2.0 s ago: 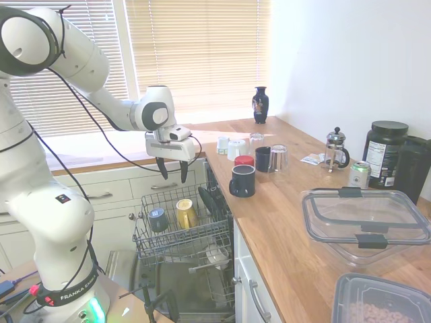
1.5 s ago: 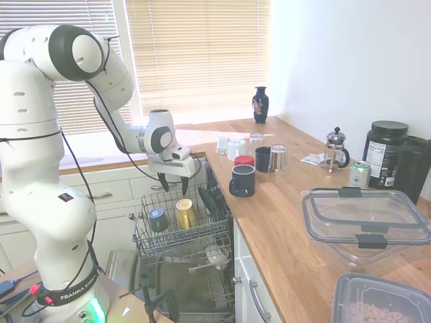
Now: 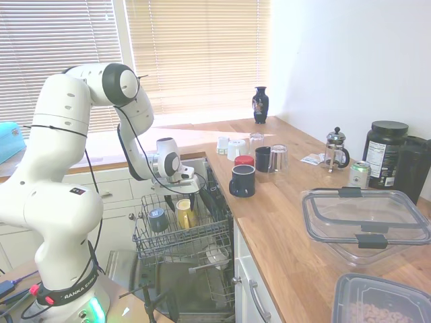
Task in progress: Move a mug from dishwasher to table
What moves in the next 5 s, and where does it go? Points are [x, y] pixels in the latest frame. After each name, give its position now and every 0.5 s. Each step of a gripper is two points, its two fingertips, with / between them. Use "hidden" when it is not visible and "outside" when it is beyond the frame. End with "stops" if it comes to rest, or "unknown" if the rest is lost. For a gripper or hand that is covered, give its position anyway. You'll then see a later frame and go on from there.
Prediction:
yellow mug: [187, 214] [187, 214] [187, 214] [187, 214] [188, 214] [190, 213] [192, 213] [193, 213] [192, 210] [191, 205] [190, 197]
gripper: [192, 208]/[176, 210] [193, 214]/[176, 215] [196, 217]/[180, 217] [197, 218]/[181, 218] [197, 220]/[181, 220] [198, 220]/[182, 220] [196, 222]/[187, 221] [192, 222]/[189, 222] [191, 222]/[189, 222] [189, 217]/[188, 217] [186, 205]/[185, 205]

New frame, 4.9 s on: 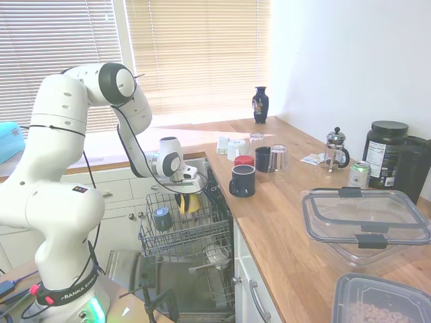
yellow mug: [190, 201] [190, 185] [192, 173] [200, 163] [207, 157] [215, 157] [221, 158] [226, 158] [231, 158] stops
gripper: [187, 208]/[185, 208] [188, 191]/[187, 191] [187, 181]/[186, 181] [194, 167]/[192, 167] [204, 165]/[202, 165] [210, 165]/[208, 165] [218, 165]/[217, 165] [223, 165]/[221, 165] [226, 165]/[225, 165] [228, 166]/[227, 166] [230, 167]/[225, 166]

